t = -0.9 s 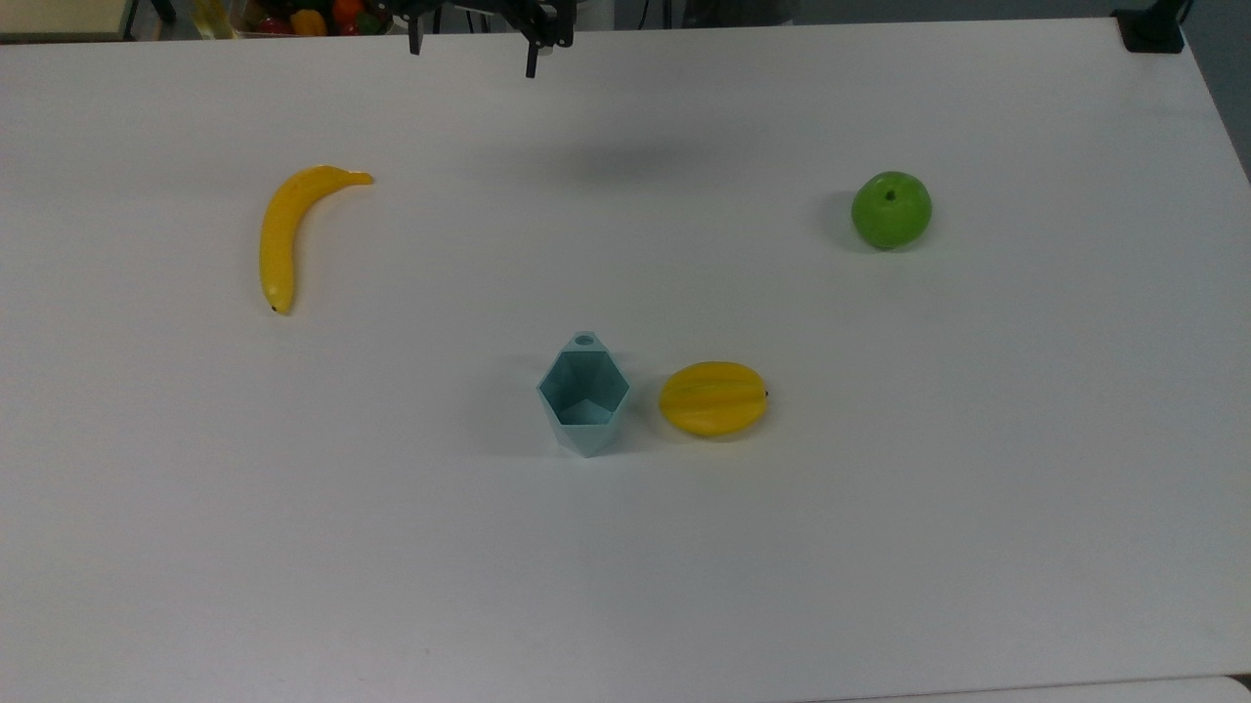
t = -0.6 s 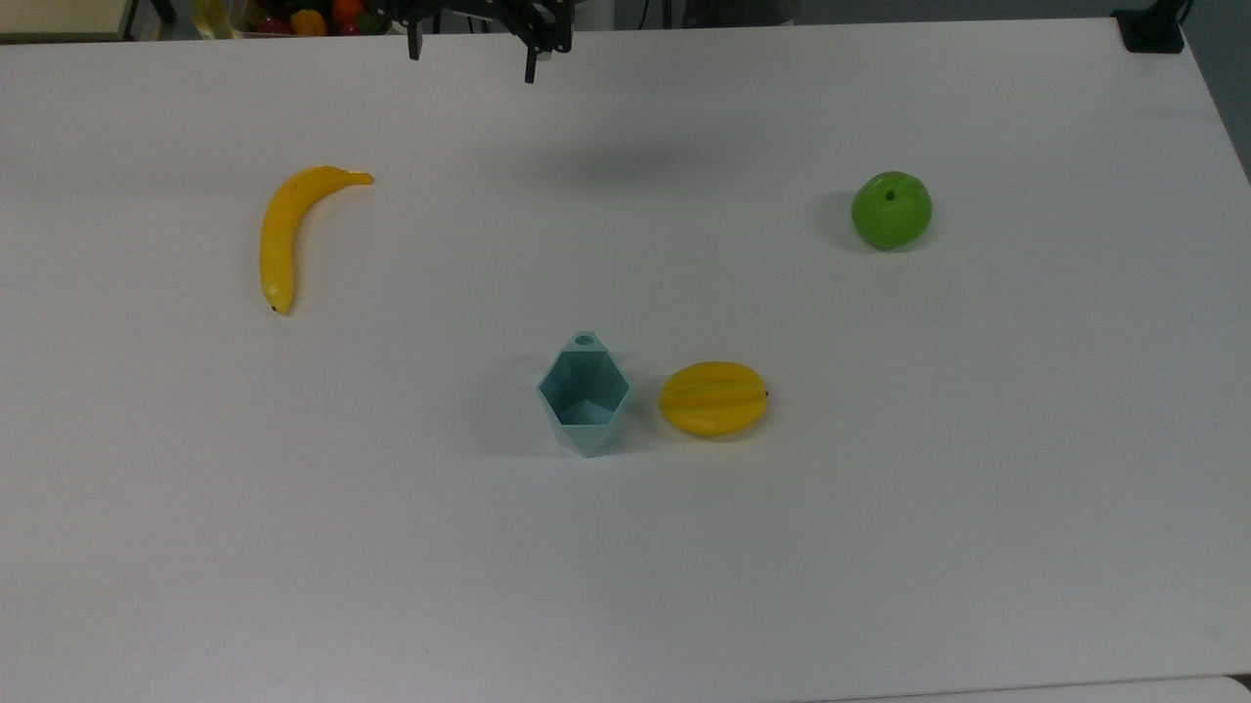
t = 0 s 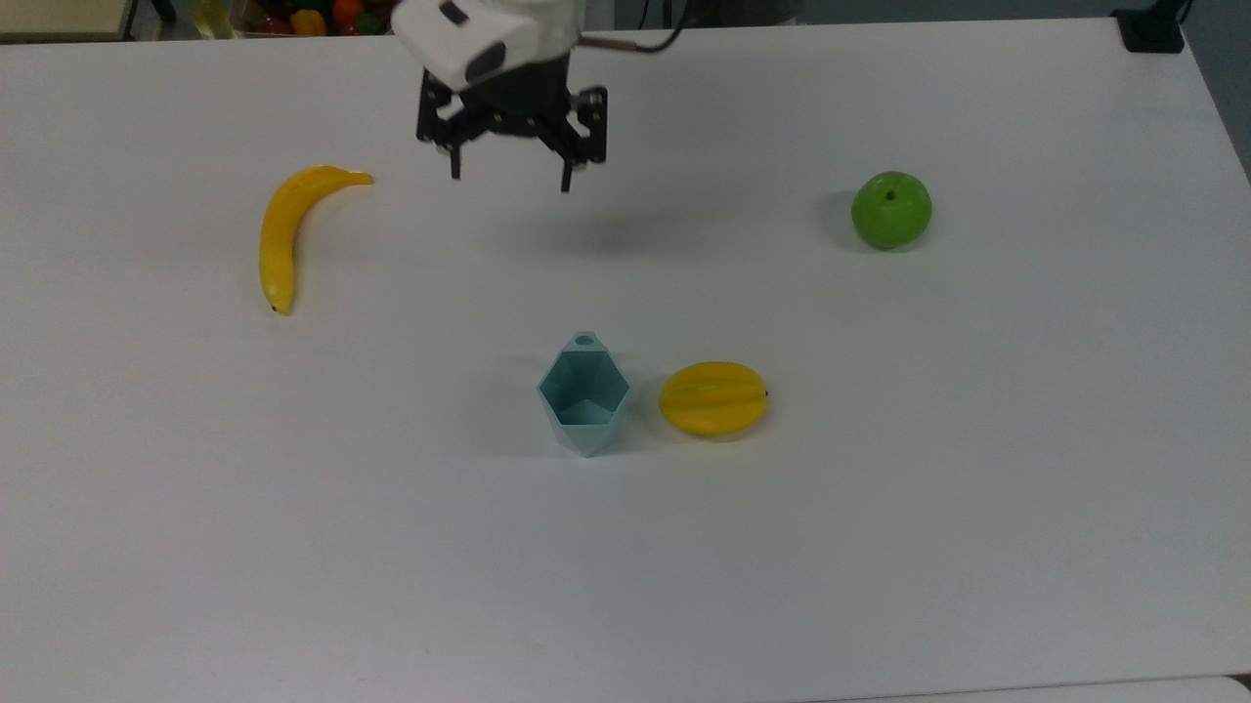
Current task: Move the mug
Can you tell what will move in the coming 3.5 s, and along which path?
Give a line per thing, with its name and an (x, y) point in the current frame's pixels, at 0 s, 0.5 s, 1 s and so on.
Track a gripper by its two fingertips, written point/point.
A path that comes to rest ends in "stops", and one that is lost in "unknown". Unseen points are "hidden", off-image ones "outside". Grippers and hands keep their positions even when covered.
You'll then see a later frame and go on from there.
teal hexagonal mug: (584, 396) (584, 396) (584, 396) (588, 400) (578, 387) (555, 265) (546, 243) (545, 242)
black two-finger gripper: (455, 178)/(565, 191) (489, 276)/(589, 282) (536, 343)/(607, 342) (562, 349)/(600, 346) (555, 333)/(592, 329) (543, 212)/(578, 215) (516, 186)/(586, 200) (487, 118)/(598, 134)

